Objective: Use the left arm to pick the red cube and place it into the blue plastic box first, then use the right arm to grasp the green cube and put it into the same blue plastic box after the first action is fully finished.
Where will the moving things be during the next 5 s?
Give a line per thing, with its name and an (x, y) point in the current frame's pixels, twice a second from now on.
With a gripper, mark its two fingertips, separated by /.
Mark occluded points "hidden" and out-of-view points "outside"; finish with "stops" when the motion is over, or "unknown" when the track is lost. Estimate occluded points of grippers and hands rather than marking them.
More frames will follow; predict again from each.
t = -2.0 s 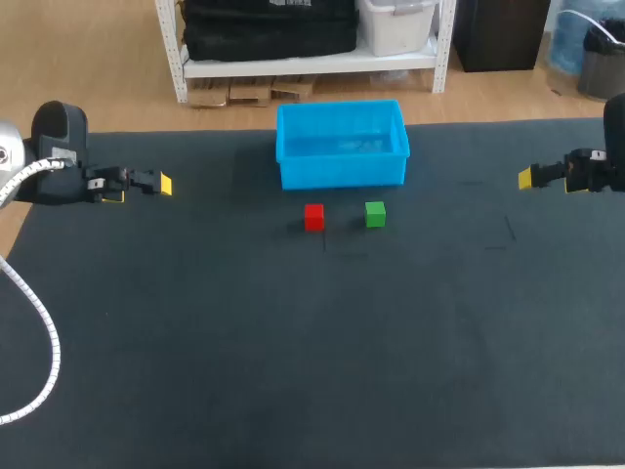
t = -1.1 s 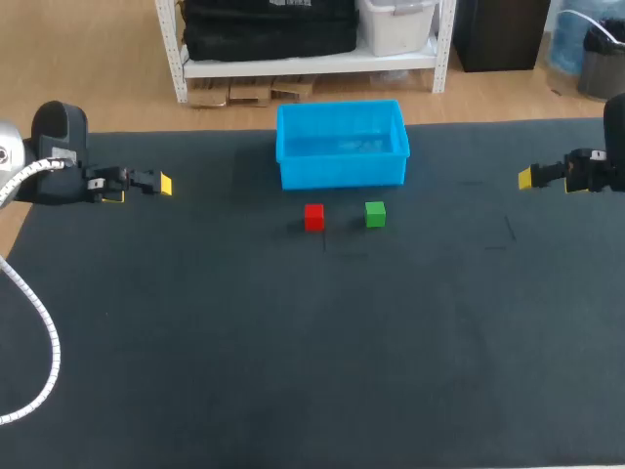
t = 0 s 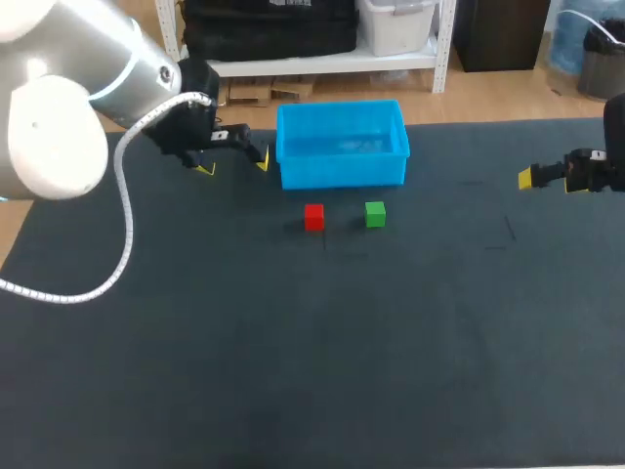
red cube: (314, 217) (314, 217) (314, 217) (314, 217) (314, 217) (314, 217) (314, 217) (314, 215) (314, 214) (313, 212) (303, 191)
robot's left gripper: (211, 169)/(261, 167) (211, 168)/(262, 166) (232, 166)/(287, 159) (262, 169)/(317, 164) (276, 170)/(329, 165) (278, 198)/(329, 194) (283, 210)/(334, 207) (287, 218)/(337, 215) (296, 220)/(325, 219) (302, 216)/(319, 215) (297, 178)/(315, 177)

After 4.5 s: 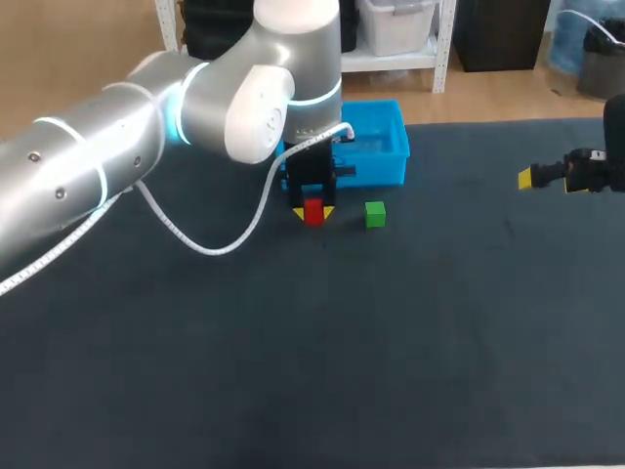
red cube: (313, 212) (303, 191) (292, 170) (285, 152) (285, 140) (290, 129) (297, 122) (303, 124) (307, 138) (316, 158) (316, 158)
robot's left gripper: (302, 216)/(319, 215) (297, 178)/(315, 177) (280, 154)/(299, 153) (273, 157)/(292, 156) (268, 140)/(287, 140) (286, 130)/(303, 131) (291, 121)/(308, 121) (296, 127)/(312, 128) (300, 141)/(316, 142) (295, 140)/(327, 141) (293, 119)/(340, 123)

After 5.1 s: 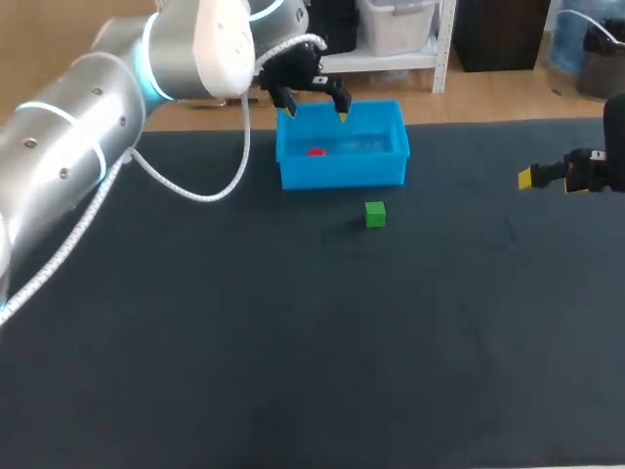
robot's left gripper: (293, 114)/(340, 118) (271, 110)/(318, 116) (242, 144)/(290, 154) (218, 179)/(266, 188) (215, 180)/(260, 189) stops
robot's right gripper: (521, 185)/(564, 188) (521, 185)/(564, 188) (521, 185)/(564, 188) (521, 185)/(564, 188) (521, 185)/(564, 188) (511, 178)/(555, 173) (465, 173)/(515, 159) (443, 180)/(495, 158) (442, 186)/(498, 163) (411, 191)/(473, 180) (384, 194)/(443, 185)

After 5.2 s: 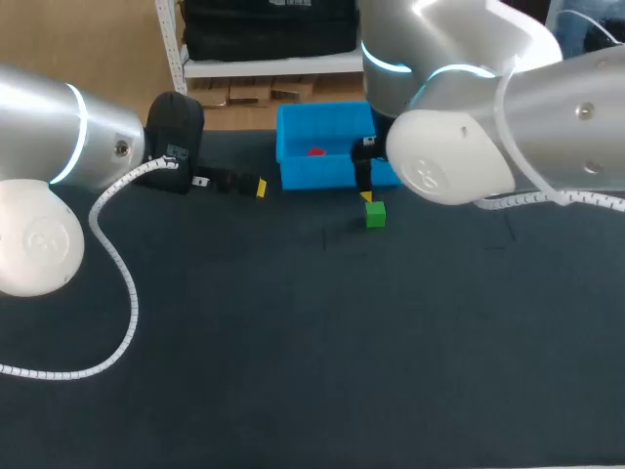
green cube: (375, 214) (375, 214) (375, 214) (375, 214) (375, 214) (376, 212) (379, 206) (381, 185) (382, 154) (380, 142) (377, 136)
robot's right gripper: (373, 199)/(431, 191) (362, 204)/(417, 201) (353, 215)/(406, 212) (350, 209)/(400, 205) (353, 213)/(402, 206) (368, 215)/(393, 212) (372, 212)/(390, 210) (365, 173)/(383, 172) (370, 146)/(389, 146) (370, 150)/(390, 149) (366, 136)/(385, 136)

